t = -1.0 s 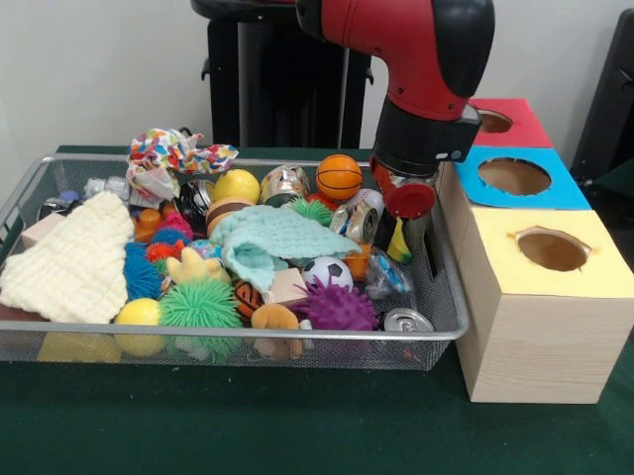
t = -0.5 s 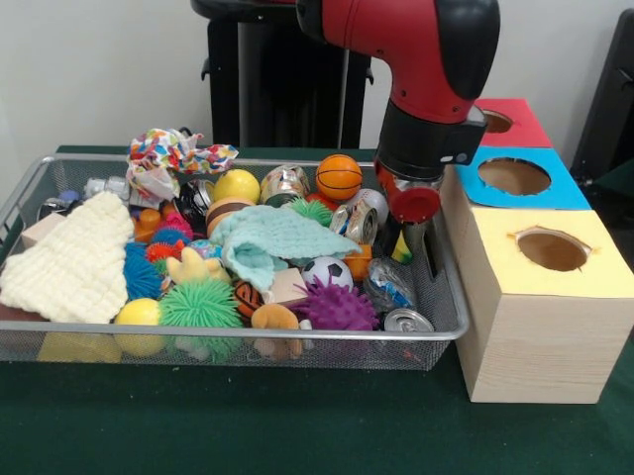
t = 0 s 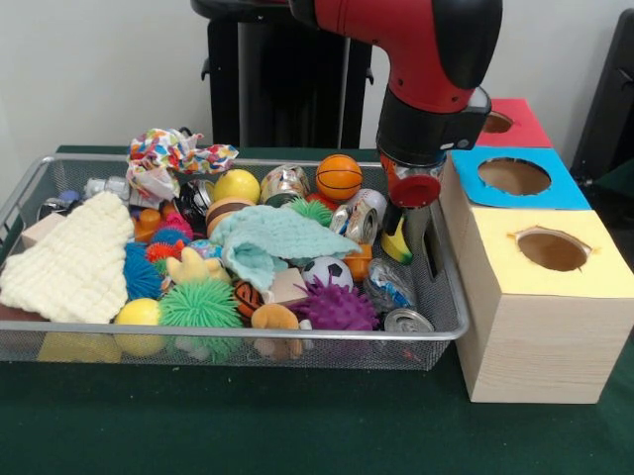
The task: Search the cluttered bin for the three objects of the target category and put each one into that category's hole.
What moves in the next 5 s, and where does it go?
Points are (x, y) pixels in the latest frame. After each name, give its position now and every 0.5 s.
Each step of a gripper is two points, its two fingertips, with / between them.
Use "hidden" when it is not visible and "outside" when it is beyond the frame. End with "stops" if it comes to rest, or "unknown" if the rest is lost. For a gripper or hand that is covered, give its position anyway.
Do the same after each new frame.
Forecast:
gripper: (385, 222)/(385, 222) (395, 204)/(395, 204) (392, 230)/(389, 222) (386, 266)/(375, 237) (370, 276)/(361, 245) (366, 273)/(359, 242) (365, 296)/(358, 265) (364, 303)/(358, 272) (377, 294)/(372, 262) (382, 293)/(378, 261) (383, 294)/(379, 261)

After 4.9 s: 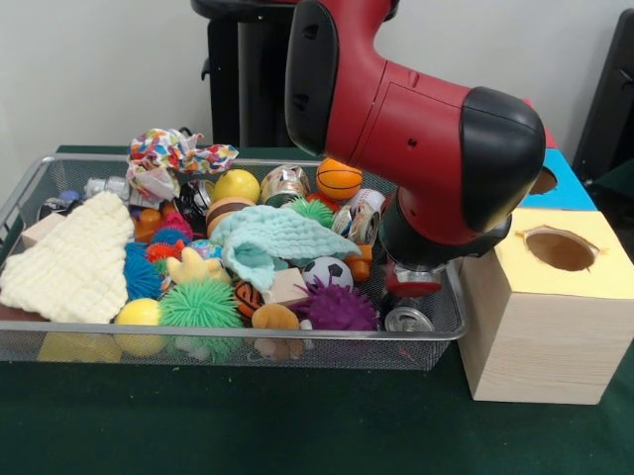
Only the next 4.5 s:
crushed clear plastic bottle: hidden hidden (387, 267) (383, 274) stops
gripper: (383, 294)/(379, 261) (383, 295)/(379, 262) (410, 285)/(409, 252) (421, 291)/(421, 259) (399, 309)/(397, 278) (393, 305)/(388, 275) (373, 272)/(368, 242) (354, 229)/(352, 200) (316, 225)/(307, 200) (326, 224)/(305, 203)

